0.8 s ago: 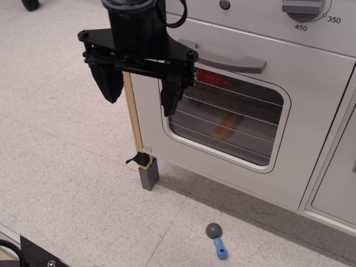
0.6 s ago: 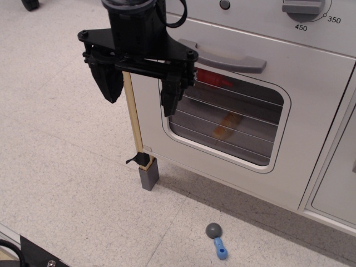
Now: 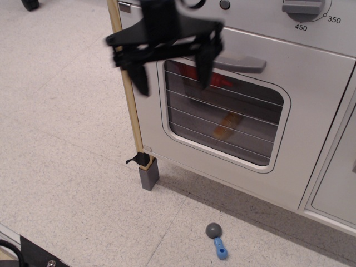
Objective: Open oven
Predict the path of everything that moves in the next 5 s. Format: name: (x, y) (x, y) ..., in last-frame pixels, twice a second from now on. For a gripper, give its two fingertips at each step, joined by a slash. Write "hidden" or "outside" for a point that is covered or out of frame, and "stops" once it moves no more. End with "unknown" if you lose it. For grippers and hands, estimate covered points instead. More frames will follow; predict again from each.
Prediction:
white oven door with window and gray handle: (229, 106) (229, 106) (229, 106) (229, 106) (228, 107) (221, 116) (219, 119) (224, 113) (224, 113) (221, 116) (209, 127)
black two-finger gripper: (145, 95)/(205, 87) (170, 76)/(205, 49) (194, 79)/(215, 44) (202, 89)/(221, 55) (205, 99)/(225, 61) (190, 99)/(216, 64) (197, 87)/(229, 53) (230, 62)/(264, 27) (231, 75)/(261, 40) (224, 89)/(253, 51) (201, 102)/(236, 66)

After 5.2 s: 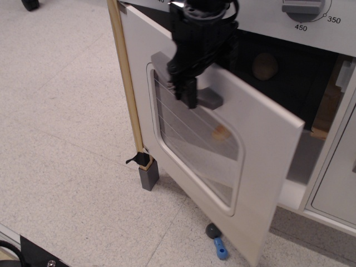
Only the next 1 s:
white oven door with window and gray handle: (204, 132) (171, 146) (117, 154)
black two-finger gripper: (192, 108)/(230, 72) (135, 117)/(186, 94) (65, 108)/(115, 108)

